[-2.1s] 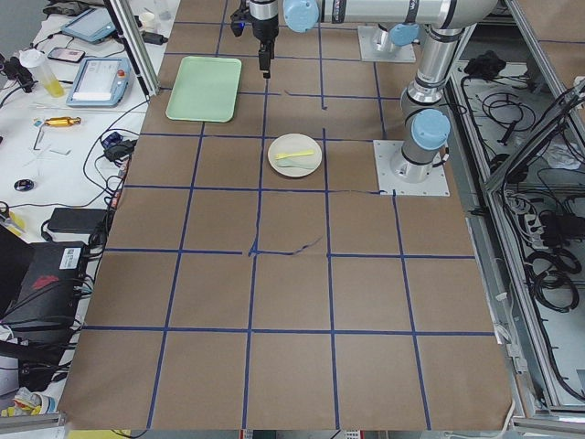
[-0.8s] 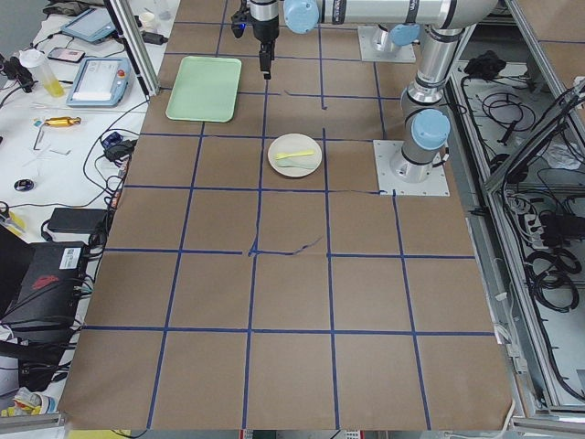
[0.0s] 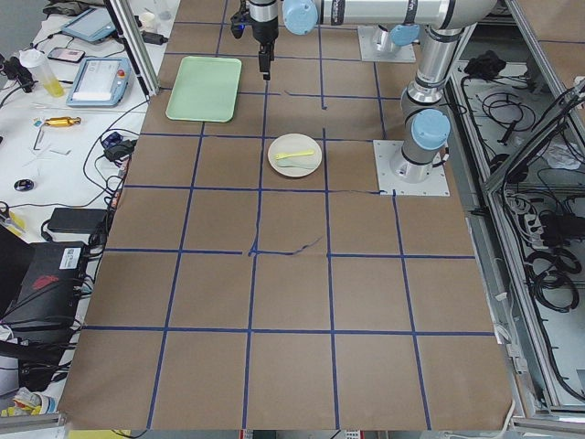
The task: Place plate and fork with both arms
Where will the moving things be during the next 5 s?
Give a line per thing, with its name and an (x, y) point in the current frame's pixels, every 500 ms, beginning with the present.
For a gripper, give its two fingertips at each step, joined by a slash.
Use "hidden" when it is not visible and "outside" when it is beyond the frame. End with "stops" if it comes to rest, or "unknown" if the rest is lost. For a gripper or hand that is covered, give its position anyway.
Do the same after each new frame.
robot's left gripper: (267, 80)/(270, 63) (267, 81)/(271, 63) (266, 81)/(270, 63) (266, 81)/(270, 63) (266, 81)/(270, 64) (265, 98)/(269, 82) (273, 145)/(273, 125) (281, 173)/(281, 151) (287, 182)/(288, 160) (294, 186)/(295, 165) (296, 186)/(296, 171)

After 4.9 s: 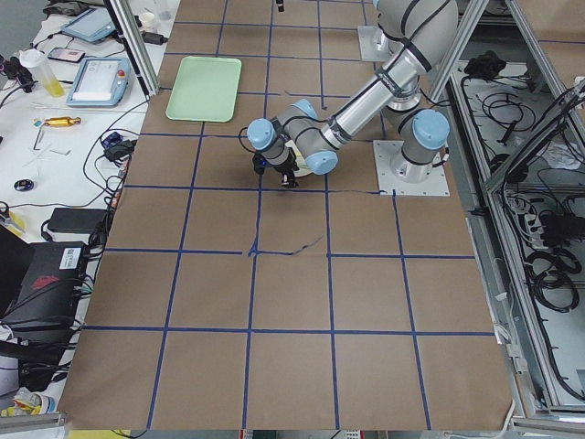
round white plate: (295, 155) (288, 155) (280, 153) (258, 130) (237, 107) (221, 94) (209, 86) stops
yellow plastic fork: (294, 155) (288, 155) (282, 155) hidden hidden hidden hidden hidden hidden (205, 86) hidden
pale green spoon: (294, 165) (288, 165) (282, 165) hidden hidden hidden hidden hidden hidden hidden hidden
robot's left gripper: (296, 186)/(297, 170) (293, 180)/(293, 178) (281, 175)/(281, 174) (264, 156)/(264, 155) (240, 122)/(240, 121) (215, 108)/(215, 107) (202, 100)/(202, 99) (207, 101)/(207, 100) (211, 99)/(211, 98) (207, 100)/(205, 87) (214, 123)/(210, 103)
robot's right gripper: (281, 12)/outside (281, 12)/outside (280, 12)/outside (280, 12)/outside (281, 12)/outside (281, 12)/outside (281, 12)/outside (282, 13)/(280, 0) (283, 15)/(282, 2) (280, 14)/(278, 1) (260, 24)/(258, 11)

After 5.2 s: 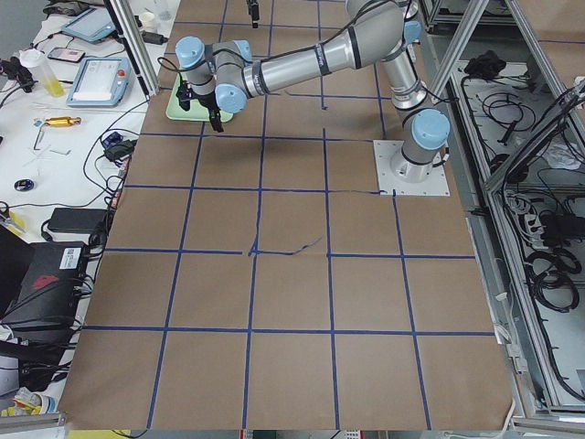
yellow plastic fork: hidden hidden (205, 86) (205, 86) (205, 86) (205, 84) (207, 79) (208, 74) (210, 66) (211, 51) (211, 56)
robot's left gripper: (223, 135)/(221, 115) (234, 148)/(233, 128) (237, 151)/(236, 132) (237, 152)/(236, 133) (238, 151)/(237, 132) (241, 153)/(240, 135) stops
robot's right gripper: (252, 29)/(249, 16) (238, 49)/(233, 36) (228, 65)/(221, 54) (221, 74)/(215, 63) (210, 78)/(206, 71) (211, 83)/(207, 76) (211, 85)/(208, 79) (210, 81)/(209, 79) (213, 66)/(211, 63) (215, 51)/(215, 48) (216, 58)/(216, 55)

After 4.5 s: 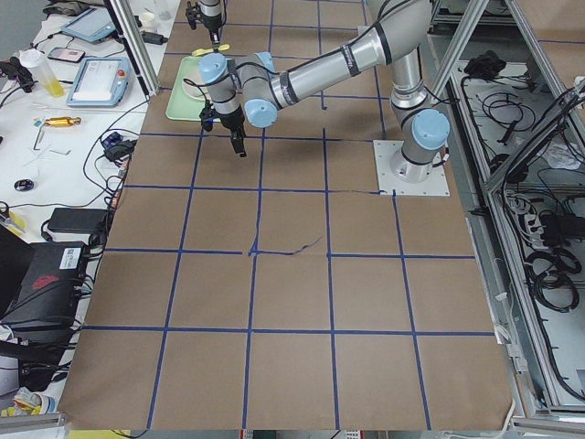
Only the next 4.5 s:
yellow plastic fork: (211, 50) (211, 56) (210, 62) stops
robot's left gripper: (244, 157)/(243, 139) (243, 156)/(243, 138) (243, 156)/(243, 138) (242, 155)/(242, 137) (246, 148)/(245, 130) (251, 137)/(250, 119) (259, 123)/(258, 105) (262, 102)/(262, 85) (263, 89)/(263, 73) (262, 87)/(262, 70)
robot's right gripper: (215, 50)/(215, 47) (216, 59)/(216, 56) (213, 66)/(214, 63) (213, 66)/(215, 57) (226, 48)/(226, 34) (245, 12)/outside outside outside stops

